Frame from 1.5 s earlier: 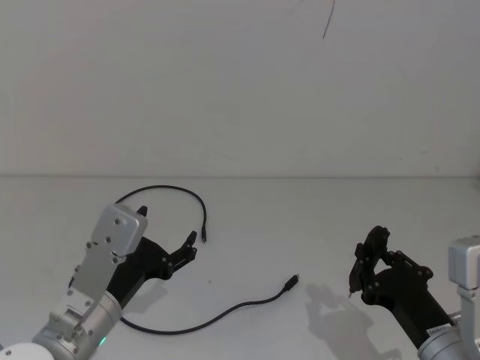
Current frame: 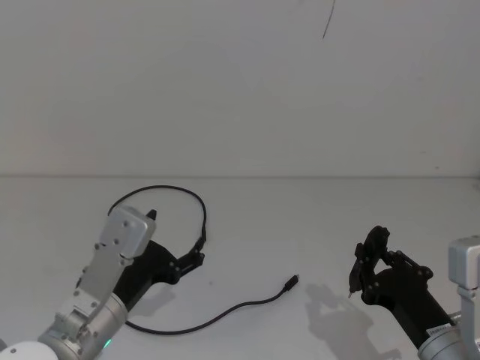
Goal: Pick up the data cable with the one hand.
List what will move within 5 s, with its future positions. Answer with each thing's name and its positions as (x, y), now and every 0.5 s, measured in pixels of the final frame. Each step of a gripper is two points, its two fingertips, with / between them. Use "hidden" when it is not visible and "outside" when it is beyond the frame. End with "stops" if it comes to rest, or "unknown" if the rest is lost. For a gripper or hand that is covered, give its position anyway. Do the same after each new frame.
black data cable: (186, 261) (186, 261) (186, 261) (186, 261) (186, 261) (185, 260) (181, 258) (178, 255) (177, 251) (175, 246) (173, 243)
black electric screwdriver: (368, 259) (368, 259) (368, 259) (368, 259) (368, 259) (368, 259) (368, 258) (368, 257) (363, 244) (350, 214) (337, 195)
robot's left gripper: (158, 210)/(203, 238) (188, 232)/(228, 267) (212, 260)/(244, 299) (217, 268)/(246, 306) (216, 276)/(245, 312) (218, 282)/(242, 311) (223, 291)/(234, 304) (226, 296)/(228, 299) (228, 290)/(230, 292) (219, 276)/(221, 279) (211, 272)/(213, 275)
robot's right gripper: (362, 250)/(375, 246) (362, 250)/(375, 246) (362, 250)/(375, 246) (362, 250)/(375, 246) (362, 250)/(375, 246) (362, 250)/(375, 246) (362, 250)/(375, 246) (362, 250)/(375, 246) (356, 235)/(370, 231) (344, 204)/(357, 201) (331, 185)/(343, 181)

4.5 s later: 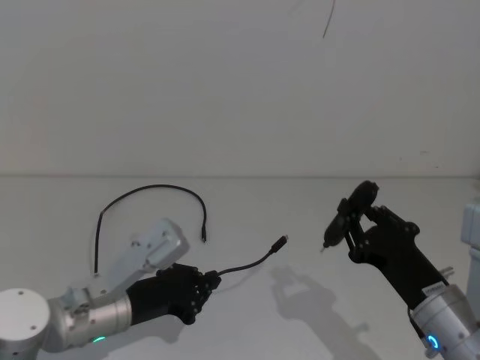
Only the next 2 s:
black electric screwdriver: (350, 214) (337, 195) (330, 192) (324, 190) (319, 187)
robot's left gripper: (219, 276)/(221, 279) (211, 272)/(213, 275) (208, 270)/(210, 274) stops
robot's right gripper: (344, 204)/(357, 201) (331, 185)/(343, 181) (319, 178)/(331, 174) (313, 177)/(325, 174) (313, 177)/(325, 174)

